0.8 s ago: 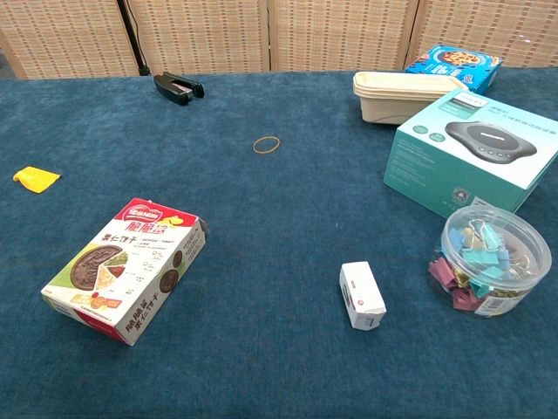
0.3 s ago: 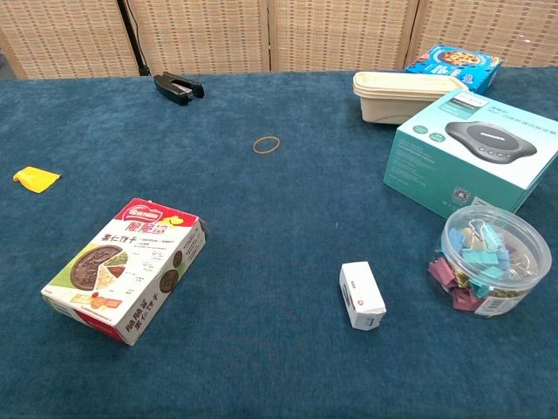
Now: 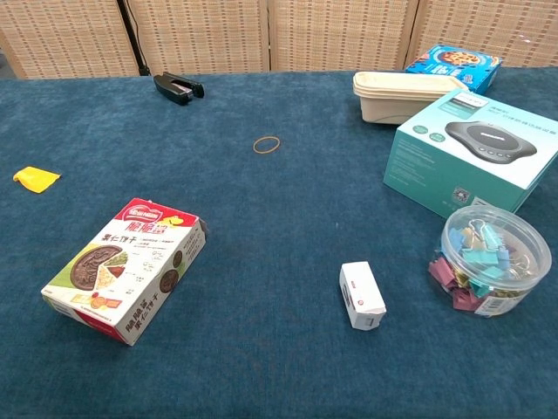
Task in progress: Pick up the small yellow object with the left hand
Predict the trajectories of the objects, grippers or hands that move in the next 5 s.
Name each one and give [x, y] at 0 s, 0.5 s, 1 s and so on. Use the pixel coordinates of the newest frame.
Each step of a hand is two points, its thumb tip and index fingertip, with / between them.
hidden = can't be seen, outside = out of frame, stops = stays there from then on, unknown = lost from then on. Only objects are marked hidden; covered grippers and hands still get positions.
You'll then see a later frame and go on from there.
left robot hand: outside outside [0, 168]/[8, 99] [0, 176]/[13, 108] [8, 182]/[24, 114] [19, 181]/[36, 119] [26, 180]/[43, 133] [24, 181]/[31, 165] [25, 174]/[33, 168] [24, 175]/[27, 169] [30, 165]/[35, 164]

